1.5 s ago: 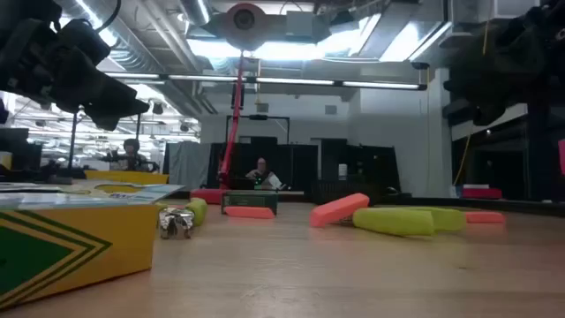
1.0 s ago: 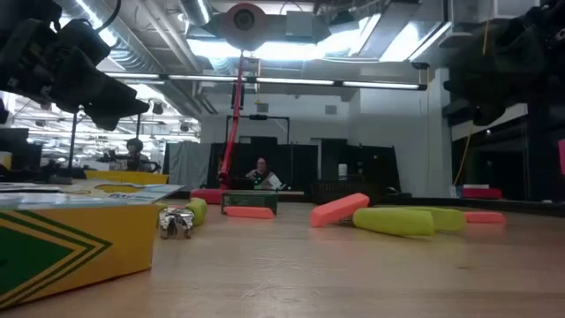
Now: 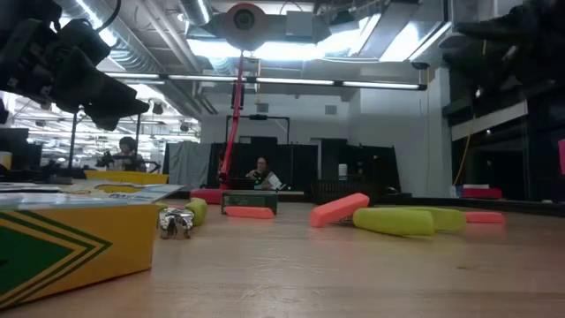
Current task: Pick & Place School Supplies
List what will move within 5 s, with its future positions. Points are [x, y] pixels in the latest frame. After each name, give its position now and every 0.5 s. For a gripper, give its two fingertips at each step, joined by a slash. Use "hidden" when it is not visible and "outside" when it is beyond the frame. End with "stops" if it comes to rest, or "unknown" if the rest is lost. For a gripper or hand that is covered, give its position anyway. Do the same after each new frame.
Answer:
yellow and green crayon box: [64, 242] [64, 242] [64, 242] [64, 242] [64, 242] [64, 242] [64, 242] [64, 242] [61, 238] [69, 185] [329, 105]
robot's left gripper: [148, 111]/[137, 99] [148, 111]/[137, 99] [148, 111]/[137, 99] [148, 61]/[138, 33] outside [113, 80]/[107, 46] [156, 12]/outside outside outside [96, 38]/[82, 0] [100, 58]/[90, 27]
robot's right gripper: [460, 17]/[446, 44] [470, 61]/[471, 96] [436, 44]/[438, 75] outside outside/[313, 33] [264, 11]/[290, 76] [219, 72]/[247, 137] [96, 115]/[142, 187] [112, 154]/[125, 173] [107, 114]/[108, 115] [335, 10]/[335, 10]

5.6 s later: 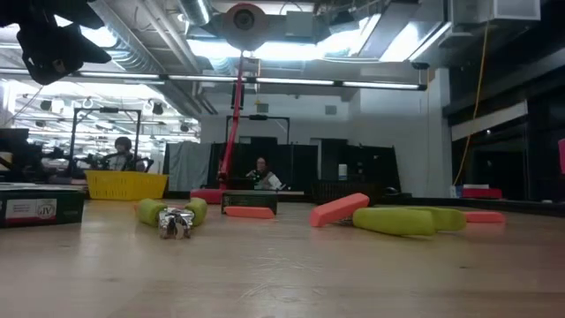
yellow and green crayon box: [37, 205] [37, 205] [37, 205] [37, 205] [37, 205] [48, 192] [65, 170] [88, 119] hidden hidden hidden
robot's left gripper: [109, 60]/[102, 29] [113, 50]/[107, 15] [120, 39]/[115, 2] [46, 135]/[56, 113] outside/[16, 153] outside/[13, 185] [23, 188]/[24, 186] [116, 43]/[116, 43] outside outside outside

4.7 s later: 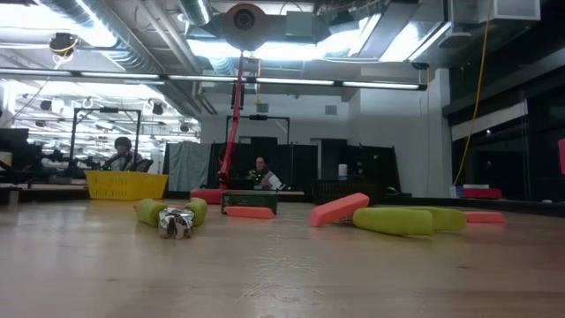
robot's left gripper: outside outside outside outside outside outside outside outside [215, 52]/[218, 43] [233, 151]/[241, 147] [221, 191]/[229, 187]
robot's right gripper: outside outside outside outside outside outside outside outside outside outside/[344, 8] outside

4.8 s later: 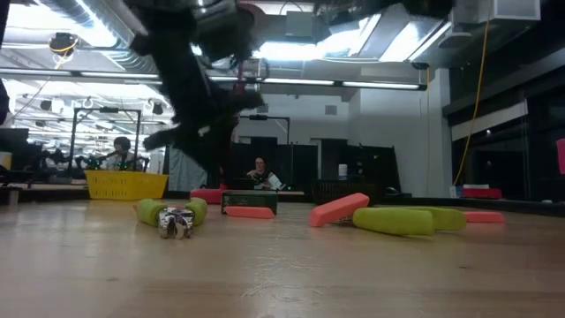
yellow and green crayon box: [249, 202] [239, 196] [229, 191] [219, 185] stops
robot's left gripper: [220, 180]/[228, 177] [218, 197]/[227, 193] [186, 208]/[194, 206] [183, 180]/[190, 179] [193, 107]/[197, 100] [207, 111]/[212, 103] outside [248, 36]/[248, 36] [226, 70]/[217, 70] [229, 109]/[206, 110] [233, 135]/[199, 138]
robot's right gripper: outside/[362, 4] outside outside outside outside outside outside outside outside outside outside

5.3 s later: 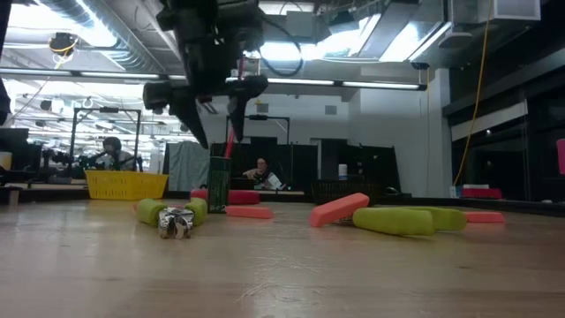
yellow and green crayon box: [219, 185] [219, 185] [220, 185] [222, 185] [244, 166] [297, 119] [329, 91] hidden hidden hidden [371, 25]
robot's left gripper: [238, 142]/[206, 148] [241, 157]/[209, 164] [242, 169]/[211, 175] [240, 169]/[210, 175] [226, 172]/[210, 174] [270, 144]/[257, 148] [339, 48]/[333, 46] outside outside outside [351, 18]/[348, 5]

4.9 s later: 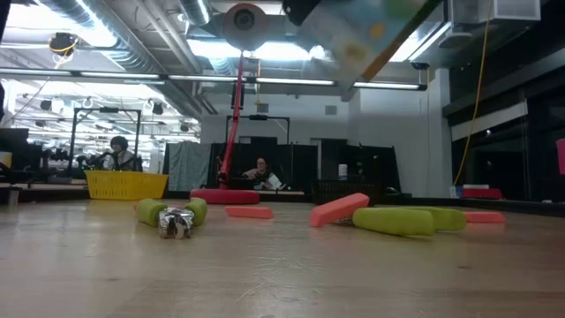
yellow and green crayon box: [373, 23] [366, 32] [362, 40] [360, 42] [364, 33] [363, 19] [354, 9] [340, 11] hidden hidden hidden
robot's left gripper: [359, 4]/outside [349, 23]/[347, 11] [348, 28]/[347, 17] [348, 32]/[347, 22] [352, 24]/[350, 12] [358, 1]/outside outside [315, 16]/[311, 11] [267, 37]/[266, 36] [264, 30]/[262, 27] [247, 31]/[243, 26]

